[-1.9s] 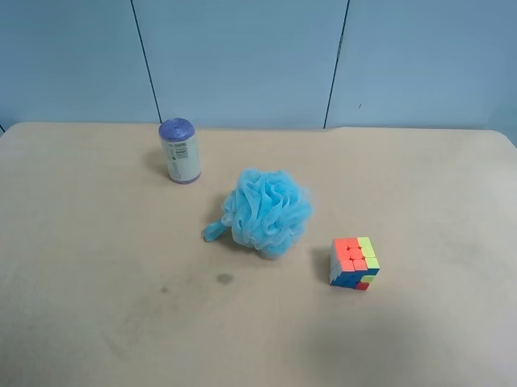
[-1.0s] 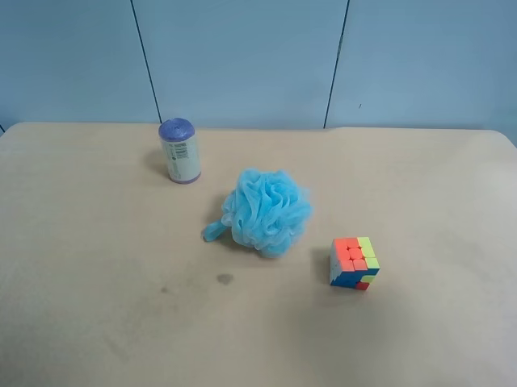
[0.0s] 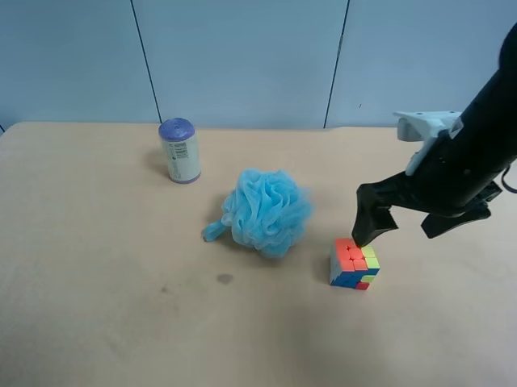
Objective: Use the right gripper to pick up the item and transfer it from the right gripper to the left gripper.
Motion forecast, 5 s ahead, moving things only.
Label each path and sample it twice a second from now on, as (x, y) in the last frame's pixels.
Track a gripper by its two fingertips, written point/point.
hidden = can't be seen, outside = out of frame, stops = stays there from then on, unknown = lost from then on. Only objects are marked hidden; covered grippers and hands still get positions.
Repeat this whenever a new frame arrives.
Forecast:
multicolored puzzle cube: (355, 264) (355, 264) (355, 263) (356, 257) (355, 248) (315, 214) (260, 190) (203, 178) (170, 170) (143, 167) (136, 168)
right gripper: (358, 245)/(427, 236) (329, 261)/(396, 252) (328, 263)/(391, 254) (332, 259)/(387, 249) (333, 253)/(379, 241) (294, 226)/(329, 205) (245, 208)/(270, 176) (195, 201)/(215, 159) (163, 198)/(183, 149) (136, 199)/(158, 144) (128, 200)/(151, 144)
left gripper: outside outside outside outside outside outside outside outside outside (111, 167)/(51, 184) (122, 166)/(62, 184)

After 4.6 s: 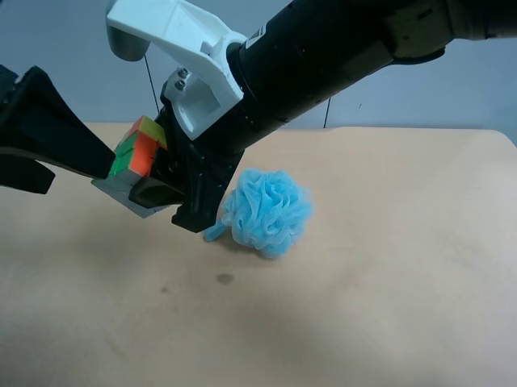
multicolored puzzle cube: (140, 167) (135, 168) (130, 170) (125, 172) (130, 173) (132, 173) (132, 171) (132, 171) (132, 173) stops
right gripper: (133, 199)/(155, 143) (128, 200)/(151, 144) (122, 202)/(147, 145) (117, 203)/(142, 146) (118, 204)/(145, 146) (119, 205)/(145, 147) (111, 223)/(136, 129) (148, 209)/(181, 102) (263, 270)/(289, 159) (381, 333)/(400, 220) (482, 385)/(495, 271)
left gripper: (111, 167)/(51, 184) (123, 166)/(63, 184) (136, 164)/(76, 184) (149, 163)/(88, 185) (146, 164)/(103, 177) (146, 165)/(104, 178) (142, 161)/(103, 175) (142, 160)/(103, 175) (142, 162)/(101, 177) stops

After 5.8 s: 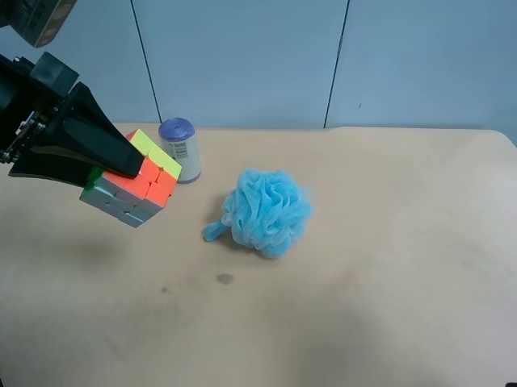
multicolored puzzle cube: (131, 178) (130, 178) (130, 178) (119, 159) (110, 146) (121, 179) (132, 204) (135, 209) stops
left gripper: (141, 168)/(99, 181) (140, 168)/(98, 181) (140, 168)/(98, 181) (132, 153)/(92, 161) (127, 143)/(89, 143) (137, 180)/(103, 171) (140, 197)/(91, 181) (92, 167)/(45, 158) (38, 131)/(0, 133) outside outside

